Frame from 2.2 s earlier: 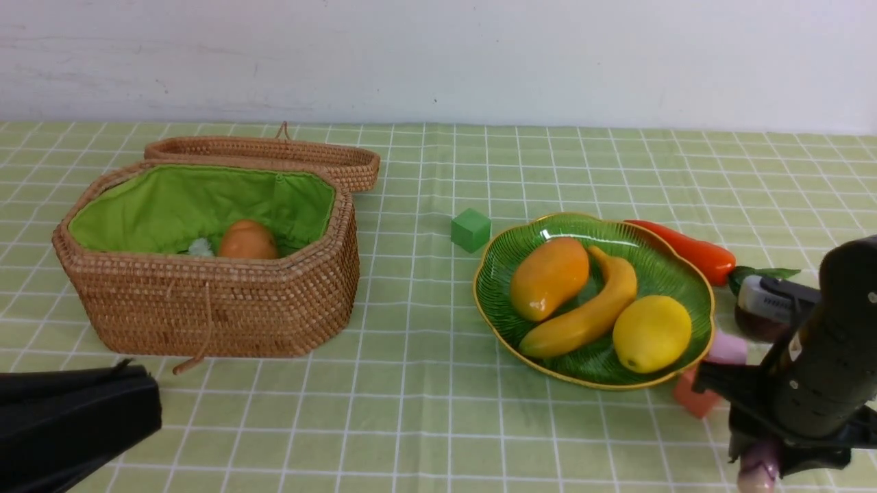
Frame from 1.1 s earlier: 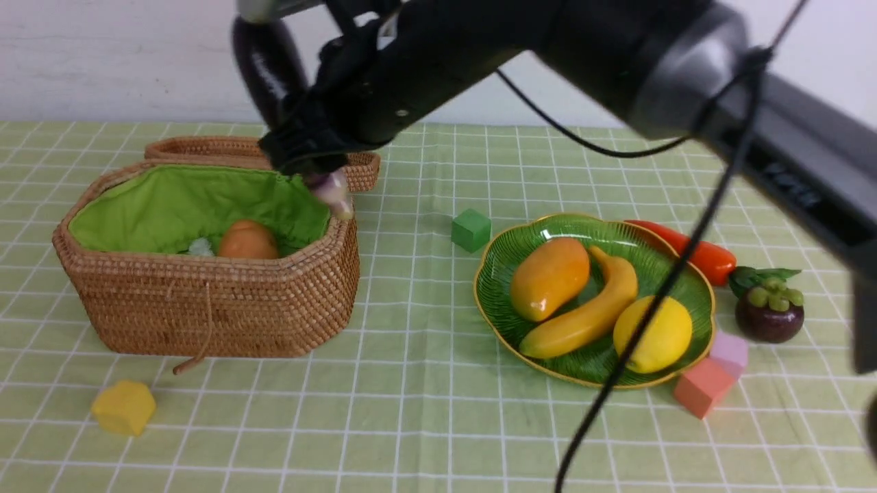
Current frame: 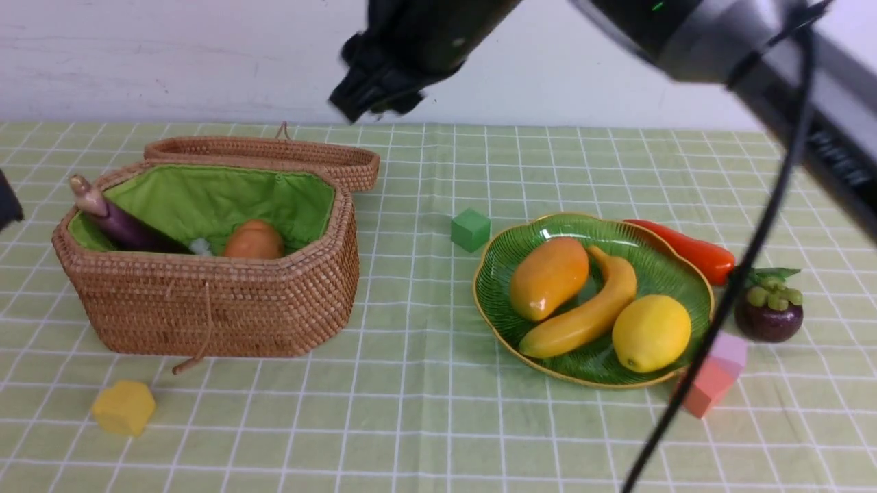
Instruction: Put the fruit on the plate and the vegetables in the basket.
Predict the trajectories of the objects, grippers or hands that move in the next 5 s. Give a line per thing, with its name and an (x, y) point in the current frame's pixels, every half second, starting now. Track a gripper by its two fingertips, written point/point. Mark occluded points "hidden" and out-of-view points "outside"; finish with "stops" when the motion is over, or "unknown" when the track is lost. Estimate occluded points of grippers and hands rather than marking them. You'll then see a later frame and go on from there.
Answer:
dark purple mangosteen: (769, 314) (769, 314) (769, 314) (769, 314) (769, 314) (773, 322) (743, 307) (690, 277) (647, 255) (650, 270) (653, 285)
robot's left gripper: outside (118, 316)/(122, 320) (133, 354)/(136, 358) (133, 355)/(136, 359) (133, 355)/(136, 359) (133, 359)/(137, 364) (133, 366)/(137, 371) (119, 282)/(123, 286) (124, 299)/(127, 303) (124, 301)/(128, 305) (126, 310)/(130, 314)
robot's right gripper: (364, 105)/(396, 73) (718, 61)/(720, 60) (795, 300)/(857, 302) (746, 281)/(813, 295) (729, 310)/(792, 323) (731, 320)/(787, 332) (753, 282)/(817, 294) (623, 238)/(679, 240) (621, 246)/(683, 247) (758, 203)/(799, 192) (699, 253)/(744, 238)

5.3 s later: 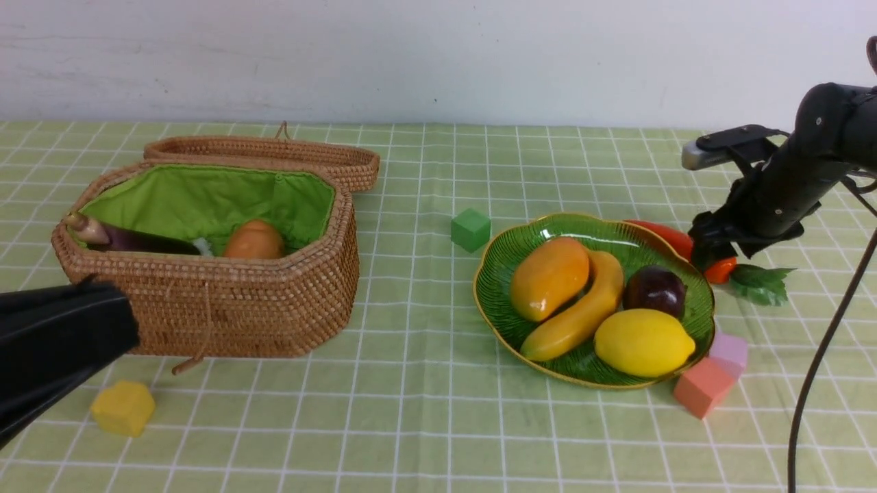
orange carrot with green leaves: (703, 259) (703, 256) (564, 209) (424, 161) (303, 138) (254, 212) (225, 256) stops
robot's left gripper: (127, 311)/(130, 315) (131, 338)/(134, 342) (133, 354)/(136, 358) (85, 295)/(89, 299) outside outside outside outside outside stops
robot's right gripper: (696, 263)/(739, 249) (684, 273)/(723, 262) (695, 271)/(726, 262) (647, 179)/(683, 172) (265, 167)/(301, 140) (213, 211)/(265, 160) (355, 170)/(373, 156) (623, 258)/(625, 257) (819, 481)/(822, 479) outside outside

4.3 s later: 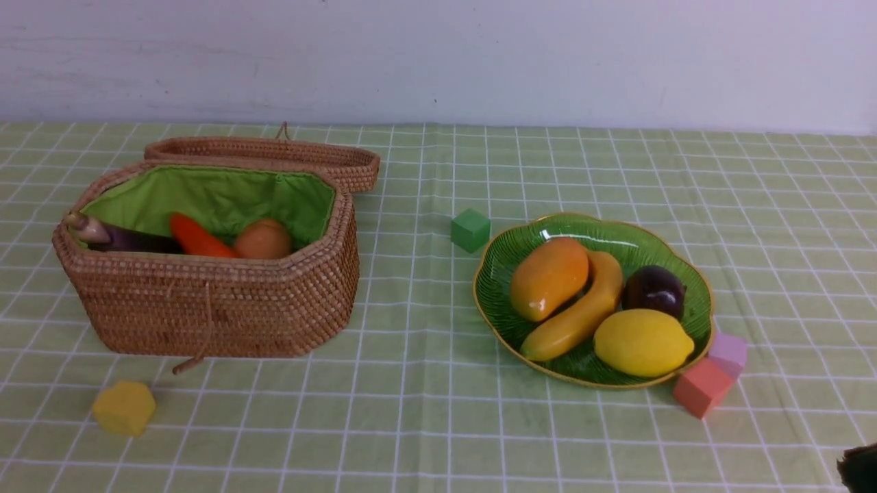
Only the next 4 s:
robot's right gripper: (854, 484)/(858, 481) outside outside outside outside stops

